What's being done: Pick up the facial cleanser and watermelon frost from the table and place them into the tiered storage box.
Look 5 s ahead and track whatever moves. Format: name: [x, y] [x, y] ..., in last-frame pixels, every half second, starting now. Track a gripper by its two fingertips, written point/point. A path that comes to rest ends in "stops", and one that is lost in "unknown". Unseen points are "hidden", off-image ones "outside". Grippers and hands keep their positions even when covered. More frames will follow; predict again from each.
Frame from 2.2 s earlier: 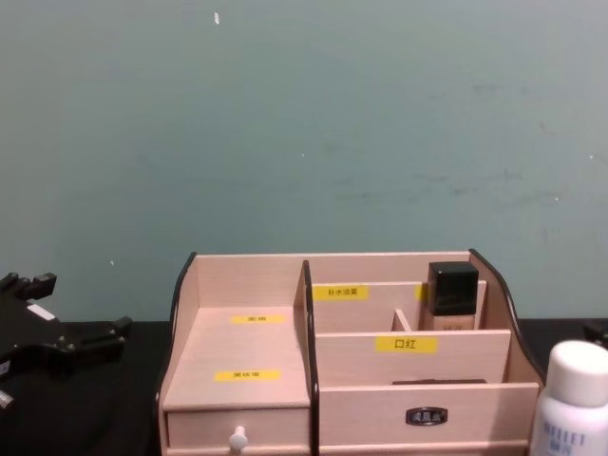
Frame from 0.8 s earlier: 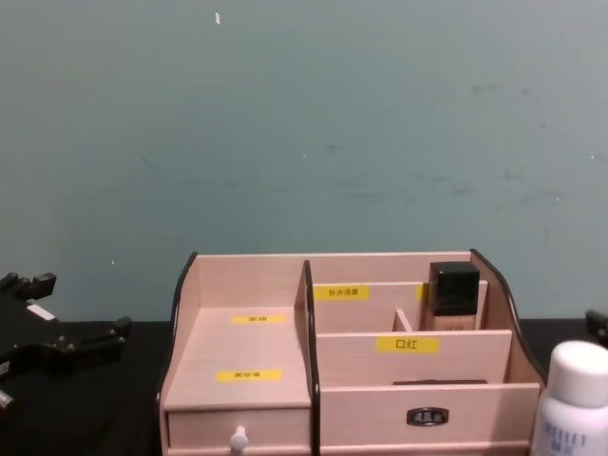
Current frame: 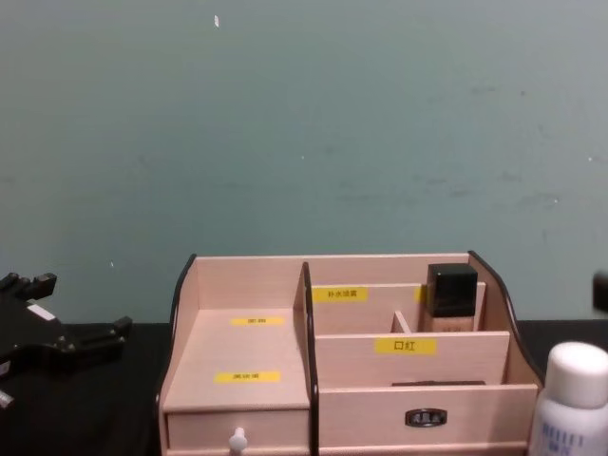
white spray bottle: [568, 445] [568, 445] [568, 445] [568, 445] [568, 445] [566, 447] [567, 437] [568, 360] [526, 260] [460, 229] [422, 225]
robot's right gripper: [601, 302]/outside outside outside [510, 442]/[576, 392] [509, 441]/[573, 393] [522, 430]/[562, 400] [525, 428]/[565, 399] [532, 333]/[572, 303] [480, 225]/[522, 195] [414, 201]/[456, 174] [375, 197]/[415, 175]

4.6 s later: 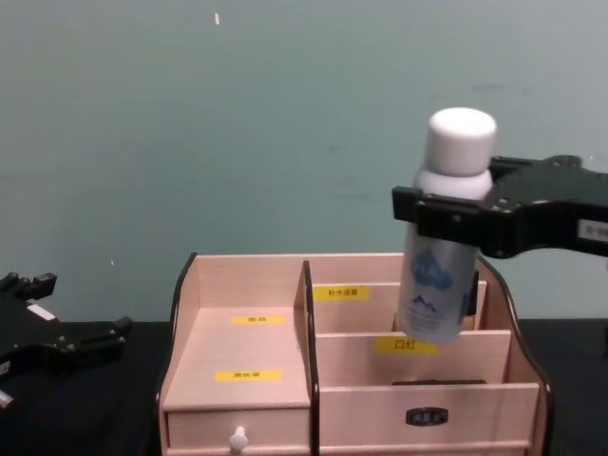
white spray bottle: [447, 226] [416, 225] [386, 225] [375, 232] [375, 249] [370, 276] [368, 296] [361, 299] stops
robot's right gripper: [403, 202]/[445, 176] [370, 197]/[409, 175] [343, 201]/[382, 180] [340, 210]/[378, 190] [339, 226]/[377, 205] [338, 257]/[374, 237] [336, 280]/[371, 259] [329, 287]/[377, 259] [340, 262]/[399, 224] [373, 267]/[436, 216] outside/[490, 383]

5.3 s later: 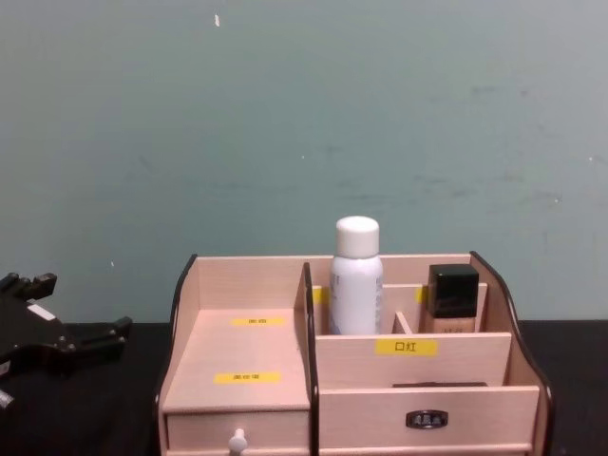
clear jar with blue lid: hidden hidden hidden hidden hidden hidden hidden hidden hidden [358, 441] [291, 367]
robot's right gripper: outside outside outside outside outside outside outside outside outside outside/[419, 423] [260, 356]/[321, 313]

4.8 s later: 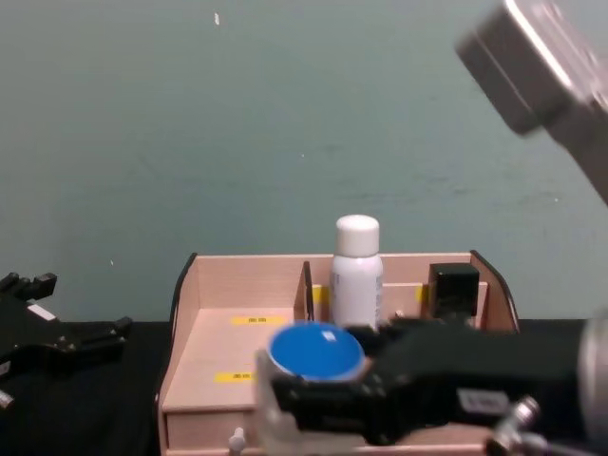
clear jar with blue lid: [313, 390] [249, 323] [258, 308] [254, 317] [250, 325] [247, 334] stops
robot's right gripper: [288, 389]/[348, 342] [224, 317]/[283, 280] [236, 303]/[290, 272] [229, 308]/[282, 278] [228, 319]/[280, 289] [222, 321]/[286, 285] [227, 284]/[301, 239] [366, 169]/[447, 112] [576, 172]/outside outside outside

